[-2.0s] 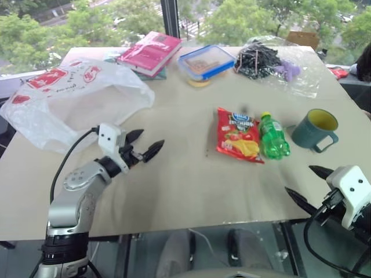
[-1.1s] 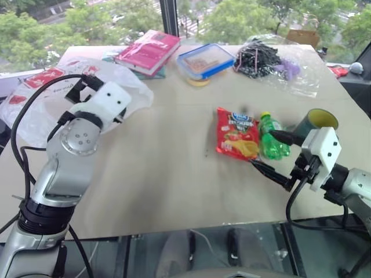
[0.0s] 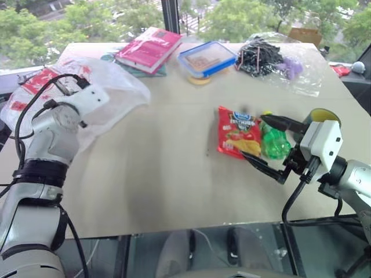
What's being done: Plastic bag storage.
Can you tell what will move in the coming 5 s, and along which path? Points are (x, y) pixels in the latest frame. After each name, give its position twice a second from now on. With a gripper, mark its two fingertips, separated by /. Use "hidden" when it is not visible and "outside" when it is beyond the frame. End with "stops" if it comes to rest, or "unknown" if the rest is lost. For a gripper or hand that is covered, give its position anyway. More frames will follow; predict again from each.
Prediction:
white plastic bag with red print: (74, 101) (94, 105) (113, 108) (125, 110) (124, 111) (125, 113) (134, 117) (143, 121) (150, 123) (162, 122) (170, 122)
red chip packet: (239, 134) (239, 134) (239, 134) (238, 128) (204, 121) (174, 106) (162, 108) (150, 111) (157, 111) (177, 119) (182, 121)
green soda bottle: (274, 136) (274, 136) (274, 136) (274, 135) (272, 135) (269, 134) (266, 132) (263, 131) (264, 131) (267, 132) (269, 133)
green lollipop: hidden hidden hidden (286, 127) hidden hidden hidden (277, 123) (277, 123) hidden hidden
teal mug with yellow interior: (317, 129) (316, 129) (316, 129) (315, 129) (313, 128) (310, 127) (306, 125) (302, 123) (303, 123) (308, 125) (310, 126)
left gripper: (78, 94)/(87, 103) (104, 92)/(110, 98) (130, 89)/(133, 94) (147, 88)/(148, 91) (147, 88)/(149, 91) (152, 90)/(153, 92) (165, 91)/(166, 94) (179, 92)/(180, 95) (178, 96)/(179, 99) (183, 91)/(184, 94) (189, 94)/(190, 96)
right gripper: (260, 116)/(240, 151) (256, 121)/(240, 149) (252, 126)/(239, 146) (248, 136)/(245, 140) (218, 120)/(216, 122) (191, 101)/(189, 103) (176, 104)/(174, 106) (161, 107)/(158, 110) (176, 90)/(166, 111) (227, 98)/(211, 121) (269, 116)/(249, 130)

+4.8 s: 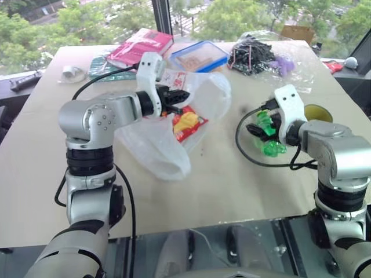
white plastic bag with red print: (169, 122) (170, 123) (169, 123) (163, 123) (168, 125) (179, 129) (188, 132) (187, 130) (190, 126) (193, 125) (194, 126)
red chip packet: (181, 120) (182, 121) (180, 122) (173, 123) (177, 125) (190, 128) (200, 130) stops
green soda bottle: (270, 133) (269, 132) (250, 127) (205, 115) (193, 112) (204, 115) (212, 118) (212, 118) (212, 117) (211, 115) (211, 114)
left gripper: (189, 93)/(190, 95) (189, 96)/(190, 98) (189, 96)/(189, 98) (187, 93)/(188, 95) (187, 90)/(188, 93) (189, 87)/(189, 89) (190, 85)/(191, 88) (189, 102)/(190, 104) (177, 105)/(188, 110) (176, 92)/(196, 103) (192, 99)/(208, 120)
right gripper: (268, 114)/(246, 126) (270, 120)/(255, 136) (254, 120)/(243, 136) (211, 110)/(201, 125) (207, 103)/(195, 119) (229, 99)/(213, 115) (242, 99)/(226, 115) (214, 107)/(209, 119) (207, 97)/(203, 113) (222, 93)/(210, 116) (242, 100)/(222, 120)

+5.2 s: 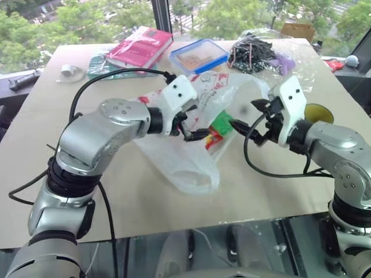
white plastic bag with red print: (196, 126) (197, 125) (196, 126) (199, 125) (201, 124) (202, 121) (201, 114) (202, 112) (207, 118) (205, 117) (199, 116)
red chip packet: (202, 132) (204, 131) (204, 131) (204, 131) (206, 131) (206, 130) (204, 125) (203, 123) (204, 130) (202, 128) (202, 126)
green soda bottle: (213, 115) (217, 117) (217, 117) (218, 118) (220, 118) (220, 118) (219, 117) (220, 117) (219, 119) (217, 119) (216, 118)
green lollipop: hidden (283, 126) (282, 127) (282, 127) (284, 128) (286, 128) (285, 128) (285, 129) (284, 131) (277, 133) (256, 137)
left gripper: (197, 107)/(211, 132) (201, 118)/(217, 131) (200, 117)/(204, 120) (195, 107)/(196, 111) (201, 134)/(201, 151) (201, 128)/(200, 145) (184, 83)/(186, 92) (177, 68)/(178, 74) (184, 93)/(186, 98) (179, 92)/(181, 97) (175, 86)/(177, 92)
right gripper: (250, 102)/(228, 121) (264, 131)/(245, 156) (269, 132)/(248, 157) (269, 131)/(247, 155) (268, 133)/(246, 157) (273, 134)/(252, 154) (284, 129)/(264, 142) (291, 123)/(273, 131) (287, 126)/(271, 134) (279, 132)/(272, 135) (257, 138)/(251, 143)

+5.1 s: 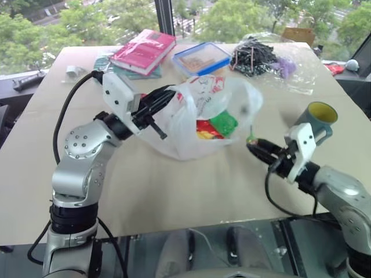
green lollipop: (252, 137) (231, 142) (203, 109) (205, 122) (205, 123) (205, 123) (206, 123) (205, 122) hidden hidden (199, 120)
teal mug with yellow interior: (315, 122) (314, 122) (314, 122) (320, 124) (318, 124) (317, 123) (295, 124) (227, 132) (204, 121) (181, 110) (173, 119)
left gripper: (174, 85)/(176, 91) (174, 84)/(176, 90) (174, 85)/(175, 92) (171, 83)/(173, 90) (177, 82)/(179, 88) (180, 82)/(181, 88) (180, 81)/(182, 88) (180, 79)/(182, 86) (181, 85)/(182, 93) (183, 91)/(183, 100) (176, 81)/(177, 88)
right gripper: (252, 140)/(246, 145) (236, 144)/(230, 151) (219, 109)/(214, 116) (257, 119)/(241, 135) (333, 127)/(312, 132) (335, 131)/(320, 137) (309, 134)/(305, 138) (249, 138)/(243, 145) (223, 125)/(218, 131) (196, 111)/(193, 117) (232, 104)/(213, 118)

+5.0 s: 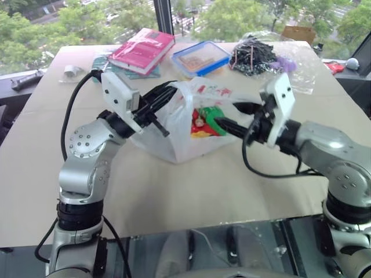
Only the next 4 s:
white plastic bag with red print: (194, 120) (199, 123) (206, 123) (206, 123) (207, 120) (227, 103) (246, 86) (239, 113) (235, 115)
red chip packet: (199, 126) (203, 128) (208, 129) (207, 129) (209, 127) (225, 113) (241, 98) (227, 115) (227, 115)
green soda bottle: (213, 118) (219, 121) (225, 123) (224, 123) (225, 123) (242, 113) (259, 104) (246, 120) (247, 120)
green lollipop: (199, 120) (205, 126) (209, 126) (209, 126) (210, 125) (228, 116) (246, 107) hidden hidden
teal mug with yellow interior: (173, 119) hidden hidden hidden hidden hidden (218, 88) (203, 107) hidden
left gripper: (176, 81)/(177, 88) (184, 80)/(185, 87) (189, 81)/(191, 88) (190, 82)/(191, 89) (188, 74)/(190, 82) (186, 50)/(190, 59) (184, 27)/(190, 35) (180, 81)/(183, 89) (159, 123)/(175, 137)
right gripper: (232, 104)/(213, 118) (238, 114)/(219, 135) (260, 143)/(242, 166) (275, 130)/(262, 140) (277, 115)/(271, 115) (296, 89)/(291, 91) (315, 63)/(312, 66) (285, 131)/(279, 136) (314, 155)/(290, 174)

